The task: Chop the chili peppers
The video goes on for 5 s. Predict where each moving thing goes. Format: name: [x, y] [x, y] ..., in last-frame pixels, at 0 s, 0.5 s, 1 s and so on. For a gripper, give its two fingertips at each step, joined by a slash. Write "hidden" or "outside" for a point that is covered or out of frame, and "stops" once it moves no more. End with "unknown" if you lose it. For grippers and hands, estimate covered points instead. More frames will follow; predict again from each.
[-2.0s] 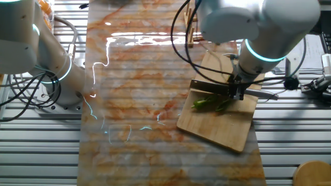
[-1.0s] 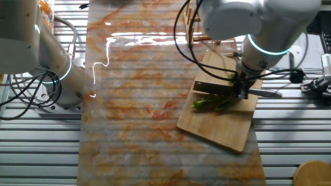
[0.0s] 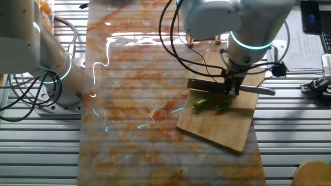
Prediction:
steel kitchen knife: [229, 88] [230, 88] [234, 90] [237, 92] [233, 91] [228, 90] [231, 91] [235, 95] [236, 101] [235, 102] [234, 103]
gripper: [228, 91]/[228, 91] [230, 91]/[230, 91] [235, 92]/[235, 92] [236, 95]/[236, 95] [233, 94]/[233, 94] [228, 93]/[228, 93] [230, 94]/[230, 94] [235, 98]/[235, 98] [236, 105]/[236, 105] [237, 105]/[237, 106] [238, 107]/[238, 107]

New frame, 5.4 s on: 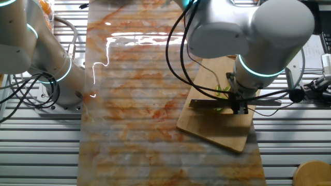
steel kitchen knife: [233, 103] [234, 101] [235, 98] [236, 96] [234, 96] [231, 96] [231, 97] [231, 98] [236, 101] [241, 103] [246, 104]
cut green chili chunk: [221, 107] [222, 106] [222, 106] [223, 105] [224, 104] [225, 103] [226, 102] [227, 102] [229, 103] [231, 106] [231, 107]
gripper: [233, 106]/[233, 106] [237, 102]/[237, 102] [238, 99]/[238, 99] [238, 96]/[238, 96] [235, 96]/[235, 97] [228, 96]/[228, 96] [224, 98]/[224, 98] [225, 104]/[225, 104] [233, 108]/[234, 108] [236, 108]/[236, 108] [244, 107]/[244, 107]

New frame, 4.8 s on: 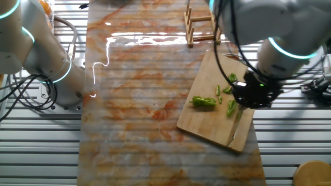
steel kitchen knife: [245, 104] [248, 103] [244, 99] [238, 102] [235, 103] [235, 104] [232, 105] [231, 105] [238, 103] [237, 104] [231, 106]
gripper: [241, 108]/[241, 108] [245, 106]/[245, 106] [243, 102]/[243, 102] [237, 102]/[238, 102] [235, 104]/[235, 105] [235, 105]/[235, 105] [233, 106]/[233, 106] [231, 106]/[231, 107] [237, 105]/[238, 106] [238, 106]/[238, 106] [230, 109]/[230, 109]

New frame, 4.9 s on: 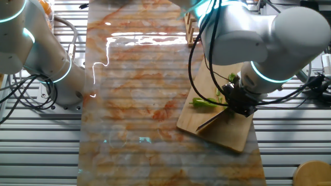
steel kitchen knife: [231, 106] [231, 106] [239, 102] [236, 100] [232, 99] [227, 96] [217, 95] [216, 95] [213, 97] [215, 98] [221, 98]
green chili pepper with stem: [204, 103] [204, 103] [204, 103] [204, 103] [204, 103] [204, 103] [204, 103] [204, 103] [205, 104] [207, 104] [212, 105]
gripper: [230, 108]/[230, 109] [232, 108]/[232, 108] [240, 105]/[241, 105] [239, 104]/[239, 104] [234, 99]/[234, 99] [227, 95]/[227, 96] [217, 95]/[217, 95] [215, 94]/[216, 94] [211, 96]/[212, 96] [212, 98]/[213, 98] [222, 99]/[222, 99]

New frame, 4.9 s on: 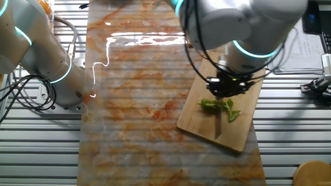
steel kitchen knife: [220, 98] [224, 99] [225, 103] [227, 106] [227, 107] [224, 106] [226, 108] [228, 108] [229, 108] [226, 115] [228, 113]
green chili pepper with stem: [212, 104] [216, 105] [218, 109] [221, 111] [222, 112] [217, 114] [219, 114] [220, 113] [221, 113] [217, 115] [217, 116]
cut green chili chunk: [232, 111] [234, 111] [235, 112] [236, 114] [236, 114] [236, 114] [237, 115] stops
gripper: [217, 98]/[217, 98] [224, 99]/[224, 99] [223, 101]/[224, 101] [227, 106]/[227, 106] [227, 107]/[228, 108] [225, 108]/[225, 108] [227, 107]/[227, 107] [231, 103]/[231, 103] [231, 103]/[231, 103] [226, 109]/[226, 110] [227, 110]/[227, 110]

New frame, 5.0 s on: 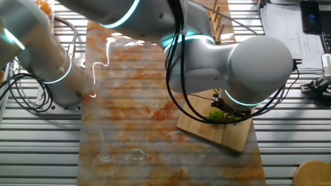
steel kitchen knife: [228, 113] [228, 109] [224, 106] [222, 105] [222, 107] [223, 108] [225, 110] [223, 111] [223, 113] [223, 115] [222, 117]
gripper: [228, 110]/[228, 110] [228, 107]/[229, 107] [223, 104]/[223, 104] [220, 106]/[220, 106] [220, 107]/[220, 107] [221, 109]/[221, 109] [225, 109]/[225, 109] [221, 109]/[222, 109] [221, 111]/[222, 111] [221, 113]/[221, 113] [219, 116]/[220, 116]

